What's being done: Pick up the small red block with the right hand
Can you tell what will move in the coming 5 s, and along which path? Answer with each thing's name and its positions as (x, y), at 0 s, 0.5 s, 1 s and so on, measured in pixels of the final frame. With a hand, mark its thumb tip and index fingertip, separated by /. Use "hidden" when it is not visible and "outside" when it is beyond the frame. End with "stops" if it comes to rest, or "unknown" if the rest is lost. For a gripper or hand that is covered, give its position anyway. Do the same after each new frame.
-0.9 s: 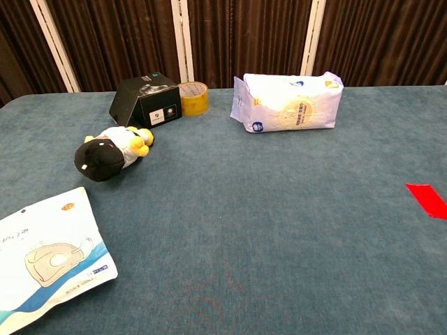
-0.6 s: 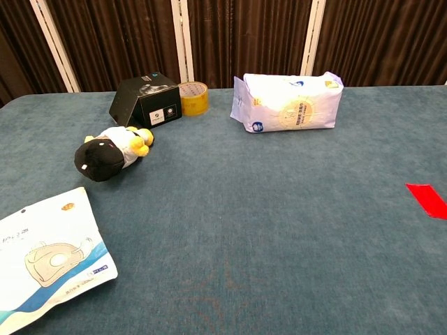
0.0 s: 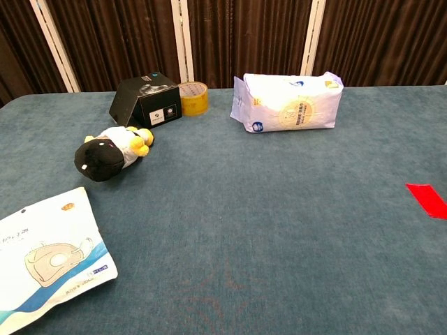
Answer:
flat red piece: (430, 201) (430, 201) (430, 201) (430, 201) (430, 201) (430, 200) (430, 199) (430, 199) (428, 198) (429, 190) (434, 152)
right robot hand: outside (442, 218)/(446, 198) (431, 218)/(438, 202) (434, 222)/(441, 207) (434, 221)/(441, 206) (430, 216)/(439, 205) (430, 210)/(439, 205) (428, 207)/(437, 204) (425, 204)/(432, 201) (433, 187)/(439, 184) (444, 137)/(446, 131)

